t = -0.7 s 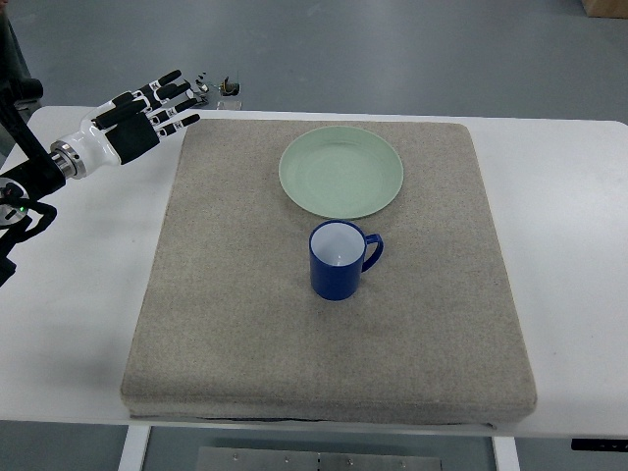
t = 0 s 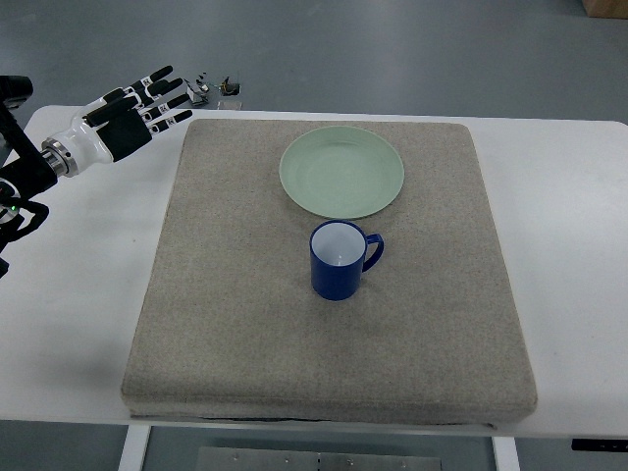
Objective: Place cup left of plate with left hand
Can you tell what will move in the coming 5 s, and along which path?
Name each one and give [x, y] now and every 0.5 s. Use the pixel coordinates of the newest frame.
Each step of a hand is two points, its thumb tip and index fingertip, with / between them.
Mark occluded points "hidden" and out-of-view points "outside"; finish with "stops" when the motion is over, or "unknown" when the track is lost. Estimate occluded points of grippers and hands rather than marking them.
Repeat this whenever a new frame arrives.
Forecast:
blue mug with white interior: [339, 259] [339, 259] [339, 259] [339, 259] [339, 259] [339, 259] [339, 259] [339, 259] [340, 258] [341, 257] [319, 240]
black and white robot hand: [181, 81]/[172, 68] [197, 113]/[196, 71] [243, 174]/[254, 113] [302, 244]/[324, 173] [322, 260]/[345, 190] [331, 269]/[354, 200] [341, 279]/[362, 210] [343, 282]/[365, 212] [344, 279]/[366, 215] [348, 274]/[370, 224] [328, 252]/[346, 208]

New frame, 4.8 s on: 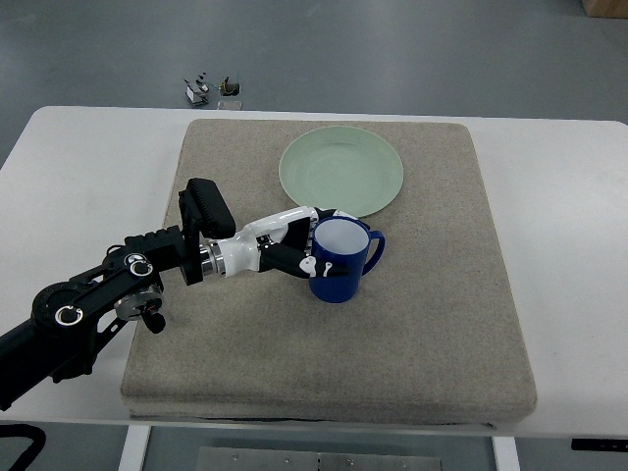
blue mug with white interior: [341, 258] [284, 211] [228, 165] [193, 142] [189, 157] [189, 163] [190, 166] stops
black and white robot hand: [348, 271]/[370, 228] [294, 221]/[307, 177] [241, 171]/[245, 127] [207, 146]/[206, 103] [205, 159]/[202, 120] [206, 166]/[202, 125] [208, 167]/[198, 117] [182, 138]/[164, 80] [130, 82]/[113, 38] [109, 60]/[102, 31] [118, 63]/[112, 38]

